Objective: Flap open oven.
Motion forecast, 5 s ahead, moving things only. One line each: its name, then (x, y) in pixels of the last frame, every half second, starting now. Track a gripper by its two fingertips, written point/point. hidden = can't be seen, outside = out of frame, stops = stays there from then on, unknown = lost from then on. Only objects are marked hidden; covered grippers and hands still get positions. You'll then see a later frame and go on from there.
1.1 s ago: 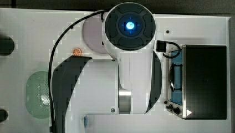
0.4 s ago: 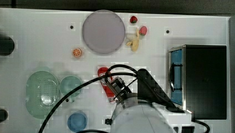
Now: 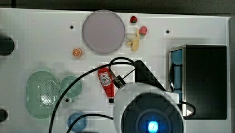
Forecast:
blue oven door with black handle: (176, 77) (176, 77) (176, 77) (176, 77) (176, 77) (176, 77) (176, 77) (172, 77) (167, 77) (159, 76) (155, 76)
gripper: (132, 98)/(125, 89) (141, 97)/(136, 91) (166, 91)/(160, 86) (187, 85)/(180, 83) (189, 83)/(182, 82) (183, 84)/(177, 84) (181, 81)/(175, 81) (178, 80)/(171, 80) (165, 76)/(159, 77) (148, 75)/(143, 75) (140, 79)/(136, 79)

